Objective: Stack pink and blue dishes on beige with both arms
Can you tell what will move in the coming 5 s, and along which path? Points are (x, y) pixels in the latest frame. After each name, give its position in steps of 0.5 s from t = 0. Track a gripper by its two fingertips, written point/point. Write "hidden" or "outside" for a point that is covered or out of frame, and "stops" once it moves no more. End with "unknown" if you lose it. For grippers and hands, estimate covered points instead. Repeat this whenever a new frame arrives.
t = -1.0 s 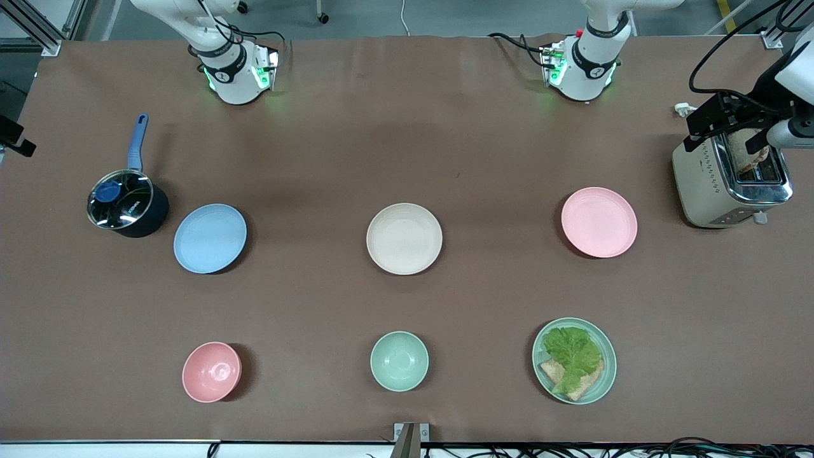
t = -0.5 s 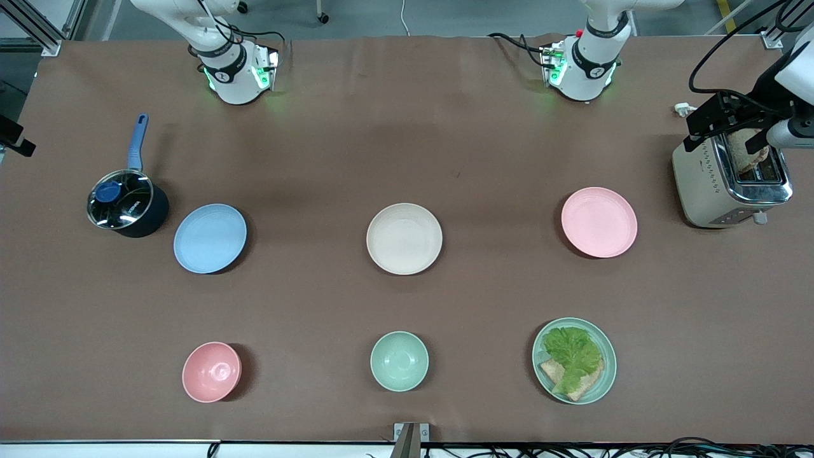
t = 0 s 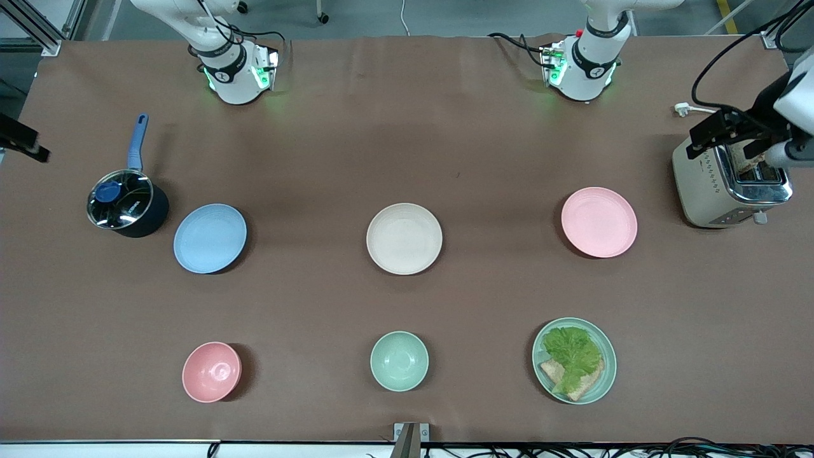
blue plate: (210, 238) (210, 238) (210, 238) (208, 238) (199, 239) (189, 240) (161, 239) (178, 237) (255, 242) (311, 244) (345, 239)
pink plate: (599, 221) (599, 221) (599, 221) (598, 222) (591, 229) (584, 235) (530, 241) (446, 222) (413, 225) (407, 235) (406, 237)
robot's left gripper: (691, 154)/(744, 154) (661, 199)/(702, 196) (618, 227)/(650, 225) (621, 227)/(648, 225) (628, 225)/(640, 224) (631, 230)/(634, 230) (567, 242)/(569, 242) (479, 220)/(481, 220) (447, 219)/(448, 219) (440, 231)/(442, 231) (428, 235)/(450, 232)
robot's right gripper: outside/(45, 157) (80, 234)/(116, 227) (151, 258)/(173, 249) (168, 251)/(185, 245) (180, 246)/(186, 243) (174, 244)/(176, 244) (127, 240)/(129, 239) (138, 233)/(139, 233) (213, 237)/(215, 238) (272, 241)/(274, 241) (305, 235)/(307, 236)

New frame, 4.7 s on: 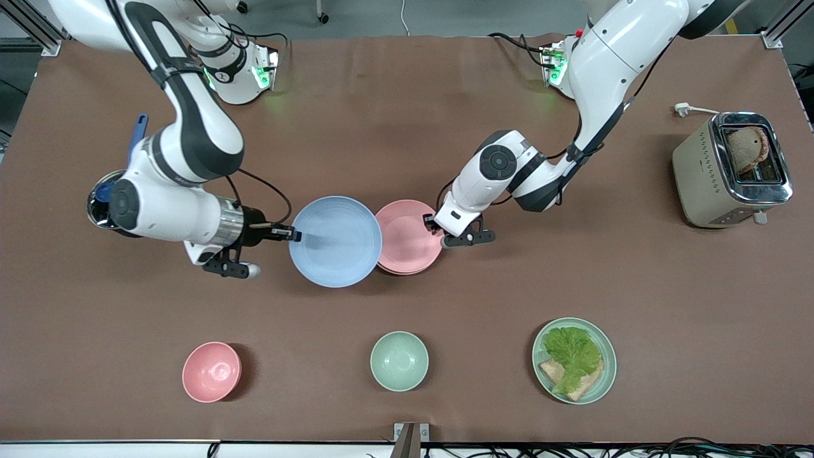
blue plate: (334, 242) (356, 235) (382, 235) (403, 234) stops
robot's left gripper: (433, 232)/(443, 231) (449, 242)/(482, 239) (564, 245)/(607, 243) (666, 197)/(718, 200) (724, 125)/(786, 128) (727, 132)/(789, 135) (729, 141)/(792, 143) (711, 141)/(772, 140) (709, 143)/(769, 142) (713, 144)/(770, 143) (706, 150)/(763, 150)
robot's right gripper: (296, 236)/(298, 237) (319, 230)/(322, 230) (356, 226)/(358, 226) (369, 226)/(370, 226) (358, 225)/(375, 227) (276, 230)/(310, 233) (117, 201)/(160, 210) (17, 162)/(67, 167) (7, 150)/(60, 155) stops

